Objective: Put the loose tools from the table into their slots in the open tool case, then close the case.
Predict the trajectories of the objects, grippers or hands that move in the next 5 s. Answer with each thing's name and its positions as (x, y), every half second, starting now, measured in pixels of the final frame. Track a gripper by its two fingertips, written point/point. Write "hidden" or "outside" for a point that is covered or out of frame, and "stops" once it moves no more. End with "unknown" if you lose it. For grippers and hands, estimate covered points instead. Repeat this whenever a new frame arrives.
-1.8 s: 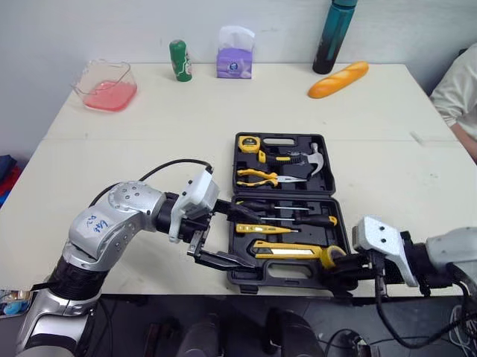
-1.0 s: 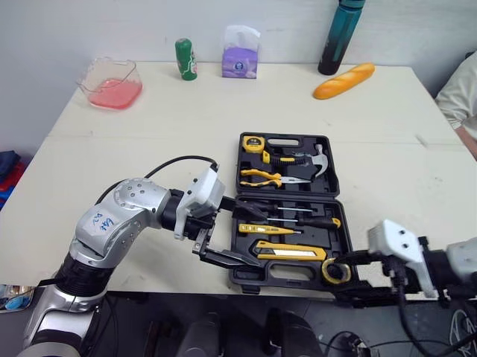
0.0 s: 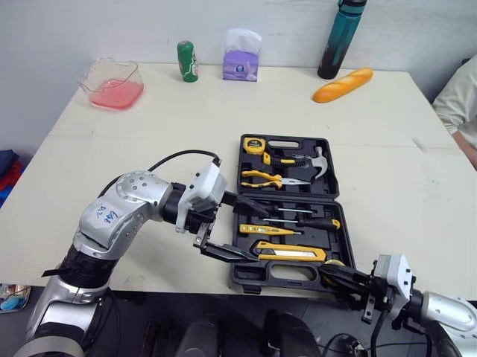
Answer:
yellow tape roll: (335, 272) (333, 271) (338, 274) (333, 271) (329, 273) (330, 274) (329, 274) (331, 274) (337, 257) (320, 243) hidden
black plastic tool case: (291, 215) (288, 214) (294, 214) (288, 213) (284, 214) (285, 215) (285, 215) (285, 215) (291, 195) (285, 168) (274, 200)
left gripper: (270, 214)/(259, 260) (274, 208)/(254, 251) (213, 188)/(221, 207) (234, 193)/(233, 199) (225, 191)/(227, 199) (209, 178)/(223, 192) (239, 173)/(241, 178) (238, 174)/(237, 178) (240, 163)/(238, 168) (232, 148)/(230, 152) (181, 182)/(184, 194)
right gripper: (318, 268)/(320, 273) (335, 254)/(336, 258) (358, 199)/(358, 203) (332, 196)/(333, 200) (334, 193)/(330, 200) (352, 183)/(335, 198) (316, 174)/(317, 179) (322, 174)/(323, 179) (324, 159)/(326, 165) (332, 144)/(332, 150) (351, 200)/(347, 219)

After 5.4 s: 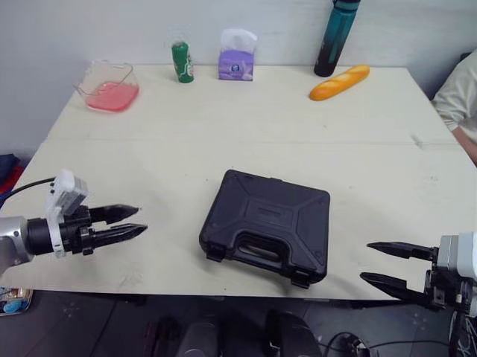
black plastic tool case: (266, 226) (265, 224) (265, 222) (285, 216) (297, 218) (294, 218) (290, 219) (284, 219) (278, 219) (274, 218) (272, 217)
left gripper: (140, 209)/(148, 227) (200, 170)/(199, 173) (231, 163)/(230, 166) (221, 200)/(221, 204) (250, 185)/(250, 189) (284, 188)/(283, 191) (317, 190)/(316, 194) (328, 191)/(326, 195) (325, 190)/(323, 193) (323, 189)/(321, 193) (321, 187)/(319, 191)
right gripper: (366, 245)/(359, 275) (316, 285)/(316, 291) (301, 282)/(301, 288) (323, 237)/(323, 241) (360, 224)/(360, 227) (357, 218)/(357, 222) (354, 213)/(354, 216) (345, 208)/(345, 212) (338, 205)/(338, 209) (333, 203)/(333, 207) (332, 202)/(332, 206)

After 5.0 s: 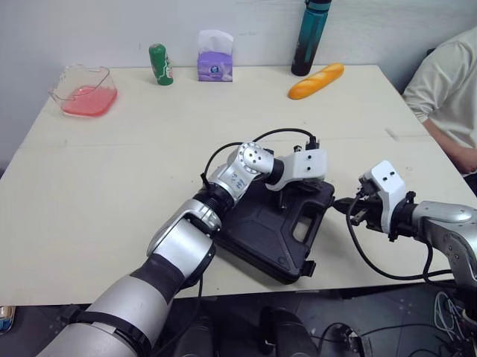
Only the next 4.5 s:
left gripper: (321, 187)/(319, 191) (323, 193)/(321, 196) (323, 191)/(321, 195) (325, 193)/(323, 197) (331, 198)/(329, 202) (329, 198)/(326, 202) (317, 197)/(315, 201) (297, 253)/(294, 256) (299, 259)/(295, 262) (299, 261)/(295, 264)
right gripper: (332, 202)/(332, 206) (325, 193)/(325, 197) (343, 201)/(343, 205) (352, 207)/(352, 211) (339, 204)/(339, 208) (335, 203)/(335, 207) (352, 206)/(352, 210) (335, 266)/(335, 269) (323, 271)/(323, 275) (312, 269)/(312, 273)

